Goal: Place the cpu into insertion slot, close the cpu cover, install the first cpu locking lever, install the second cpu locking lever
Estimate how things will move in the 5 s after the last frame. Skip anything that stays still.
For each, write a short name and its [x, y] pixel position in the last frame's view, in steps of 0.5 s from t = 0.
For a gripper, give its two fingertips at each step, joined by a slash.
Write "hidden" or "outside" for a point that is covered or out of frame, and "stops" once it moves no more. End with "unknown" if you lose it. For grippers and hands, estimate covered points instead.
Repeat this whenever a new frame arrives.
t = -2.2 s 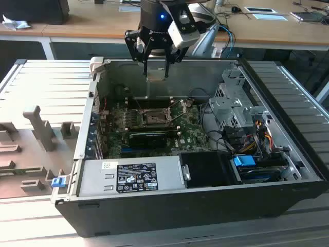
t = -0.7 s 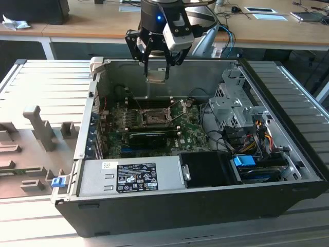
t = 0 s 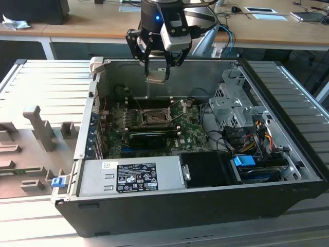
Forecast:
gripper: [166, 78]/[149, 75] [166, 79]/[149, 75] [167, 80]/[151, 75] [167, 81]/[152, 75] [167, 81]/[152, 75] [167, 82]/[153, 75] [167, 82]/[154, 75] [167, 83]/[154, 75] stops

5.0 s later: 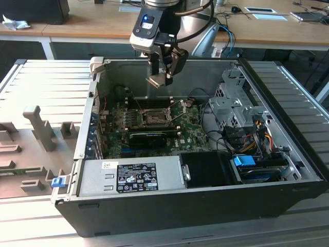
gripper: [167, 85]/[156, 76] [167, 85]/[157, 76] [167, 86]/[158, 76] [166, 86]/[159, 76] [166, 87]/[160, 76] [166, 87]/[160, 77] [166, 87]/[161, 77] [165, 88]/[161, 77] stops

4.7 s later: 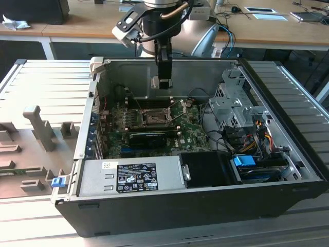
silver square CPU: [161, 82] [161, 83] [161, 85] [161, 86] [161, 87] [161, 89] [160, 90] [160, 91] [160, 92] stops
gripper: [164, 89]/[163, 78] [164, 90]/[164, 79] [163, 90]/[165, 79] [163, 91]/[164, 80] [164, 93]/[162, 82] [164, 95]/[162, 85] [164, 96]/[161, 85] [164, 97]/[161, 87] [164, 99]/[161, 88] stops

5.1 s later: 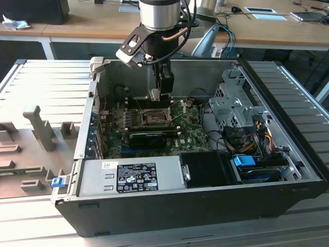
silver square CPU: [160, 95] [160, 95] [160, 95] [160, 96] [159, 97] [159, 97] [159, 97] [159, 98] [159, 99] stops
gripper: [164, 101]/[160, 90] [164, 102]/[160, 91] [164, 102]/[160, 91] [163, 102]/[160, 91] [163, 103]/[160, 92] [163, 103]/[160, 92] [163, 104]/[160, 93] [163, 104]/[160, 94] [163, 106]/[160, 95] stops

